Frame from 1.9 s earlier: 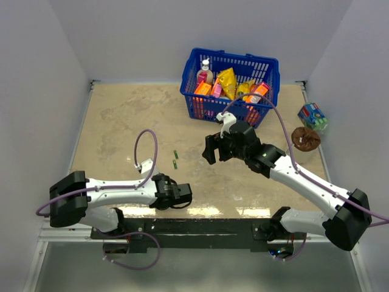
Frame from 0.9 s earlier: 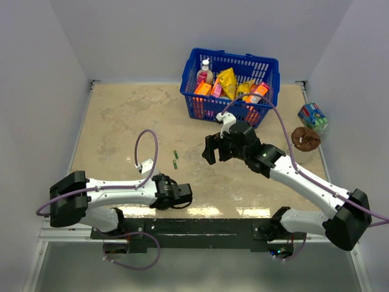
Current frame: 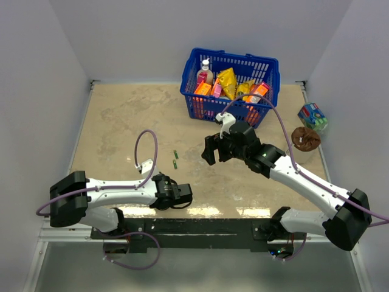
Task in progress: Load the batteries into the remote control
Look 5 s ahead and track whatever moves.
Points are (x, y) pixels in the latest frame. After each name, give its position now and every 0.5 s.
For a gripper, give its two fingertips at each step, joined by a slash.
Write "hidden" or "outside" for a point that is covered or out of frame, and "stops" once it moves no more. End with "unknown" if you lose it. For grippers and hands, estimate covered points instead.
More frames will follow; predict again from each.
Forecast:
robot's left gripper: (153, 194)/(161, 190) (153, 195)/(162, 189) (160, 180)/(167, 174) (159, 184)/(164, 180) (162, 187)/(165, 183) (157, 181)/(159, 179) (157, 182)/(157, 181) (155, 187)/(156, 186) (157, 187)/(157, 187) (157, 186)/(159, 185) (142, 165)/(157, 156)
robot's right gripper: (202, 155)/(218, 147) (202, 155)/(218, 147) (202, 156)/(217, 148) (201, 156)/(217, 148) (201, 157)/(216, 149) (201, 157)/(216, 149) (201, 157)/(216, 149) (201, 157)/(216, 149) (201, 157)/(216, 149) (201, 157)/(216, 149) (208, 150)/(225, 143)

